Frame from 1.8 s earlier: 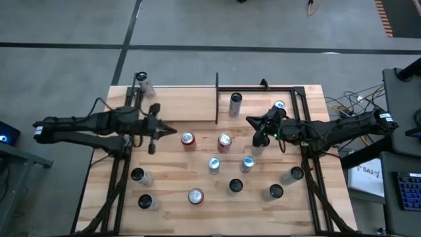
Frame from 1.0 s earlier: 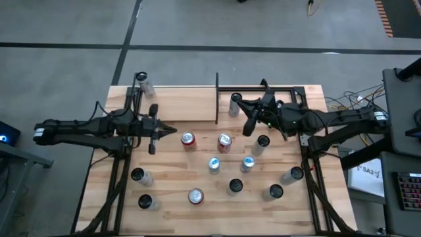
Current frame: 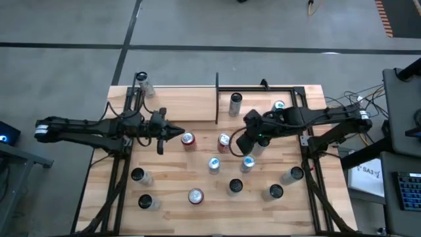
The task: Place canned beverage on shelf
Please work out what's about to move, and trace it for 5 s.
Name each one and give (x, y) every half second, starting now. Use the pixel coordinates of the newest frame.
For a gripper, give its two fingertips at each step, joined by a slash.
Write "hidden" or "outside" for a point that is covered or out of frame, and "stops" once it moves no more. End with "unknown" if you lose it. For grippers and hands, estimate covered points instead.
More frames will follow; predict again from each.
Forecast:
robot's left gripper: (185, 131)/(185, 131) (185, 127)/(185, 127) (185, 124)/(185, 124) (184, 123)/(184, 123) (159, 100)/(159, 100) (165, 108)/(165, 108) (167, 109)/(167, 109) (168, 109)/(168, 109) (171, 111)/(171, 111) stops
robot's right gripper: (241, 133)/(241, 133) (236, 135)/(236, 135) (265, 133)/(265, 133) (264, 131)/(265, 131) (254, 129)/(254, 129) (236, 137)/(236, 137) (232, 136)/(236, 126) (229, 149)/(229, 137) (224, 149)/(224, 137) (223, 145)/(225, 133) (224, 148)/(226, 134)

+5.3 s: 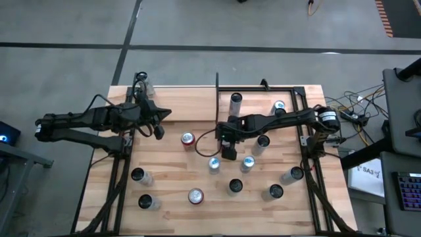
red soda can: (224, 144) (224, 143) (216, 131) (202, 122) (200, 114) (197, 114) (194, 115) (191, 116) (188, 118) (178, 117) (179, 116)
robot's left gripper: (171, 111)/(171, 111) (171, 110)/(171, 110) (181, 121)/(181, 121) (188, 123)/(189, 127) (190, 114)/(196, 130) (192, 109)/(200, 125) (194, 109)/(202, 122) (194, 110)/(201, 121) (184, 113)/(190, 125) (177, 111)/(184, 123) (178, 112)/(185, 124)
robot's right gripper: (222, 149)/(224, 135) (221, 148)/(223, 136) (220, 134)/(223, 121) (202, 126)/(206, 113) (201, 118)/(207, 106) (198, 117)/(206, 106) (197, 119)/(205, 108) (196, 118)/(206, 105) (198, 117)/(206, 100) (181, 127)/(187, 109) (172, 121)/(178, 105)

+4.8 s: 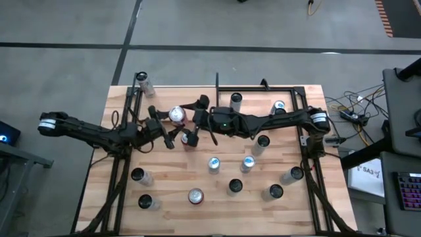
red soda can: (179, 117) (179, 116) (178, 111) (177, 107) (177, 104) (180, 104) stops
robot's left gripper: (178, 112)/(184, 124) (178, 110)/(185, 124) (162, 99)/(174, 113) (141, 89)/(155, 101) (142, 90)/(157, 102) (142, 90)/(157, 102) (142, 90)/(157, 102) (142, 90)/(157, 102) (143, 91)/(158, 104) (146, 92)/(160, 105) (148, 93)/(162, 106)
robot's right gripper: (173, 125)/(179, 107) (172, 118)/(178, 105) (175, 101)/(182, 89) (167, 103)/(174, 93) (169, 104)/(177, 96) (172, 102)/(182, 95) stops

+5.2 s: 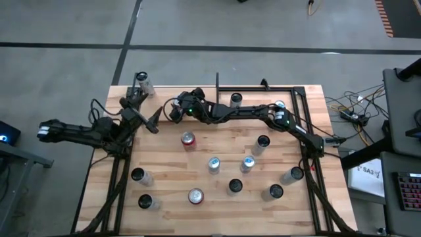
robot's left gripper: (149, 94)/(163, 107) (156, 106)/(164, 120) (165, 122)/(168, 137) (160, 117)/(164, 126) (154, 117)/(155, 119) (157, 121)/(157, 122) (159, 122)/(159, 122) (168, 126)/(168, 126) (188, 134)/(188, 134) (190, 123)/(190, 123) (186, 111)/(186, 111)
robot's right gripper: (172, 103)/(183, 93) (172, 102)/(182, 91) (169, 105)/(179, 90) (178, 112)/(183, 99) (178, 118)/(178, 118) (181, 109)/(181, 109) (180, 104)/(180, 104) (187, 110)/(187, 110) (204, 114)/(204, 114) (215, 115)/(215, 115) (215, 118)/(215, 118)

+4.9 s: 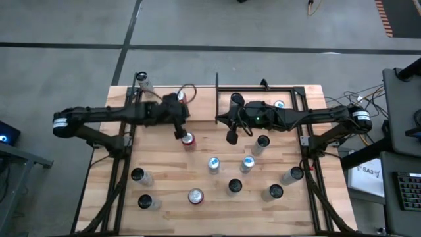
robot's left gripper: (189, 114)/(189, 114) (179, 104)/(179, 104) (179, 102)/(179, 102) (179, 92)/(179, 92) (180, 89)/(180, 89) (183, 96)/(183, 96) (181, 100)/(181, 100) (180, 98)/(180, 98) (176, 97)/(176, 97) stops
robot's right gripper: (215, 118)/(215, 118) (215, 118)/(215, 118) (215, 119)/(215, 119) (215, 118)/(215, 118) (214, 118)/(214, 118) (214, 118)/(214, 118) (214, 118)/(214, 118) (212, 114)/(212, 114) (193, 106)/(193, 106) (184, 99)/(184, 99) (183, 100)/(183, 100)

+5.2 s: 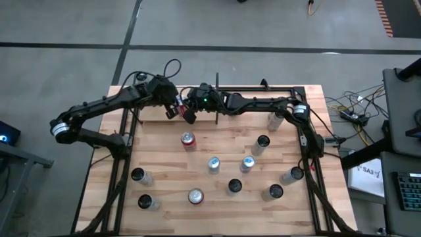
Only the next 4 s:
robot's left gripper: (175, 99)/(175, 99) (177, 101)/(177, 101) (175, 101)/(175, 101) (181, 133)/(181, 133) (185, 162)/(185, 162) (186, 163)/(186, 163) (186, 161)/(186, 161) stops
robot's right gripper: (183, 100)/(183, 100) (184, 101)/(184, 101) (188, 103)/(188, 103) (193, 128)/(193, 128) (207, 154)/(207, 154) (212, 163)/(212, 156) (213, 170)/(213, 153) (213, 171)/(214, 155) (212, 168)/(213, 155)

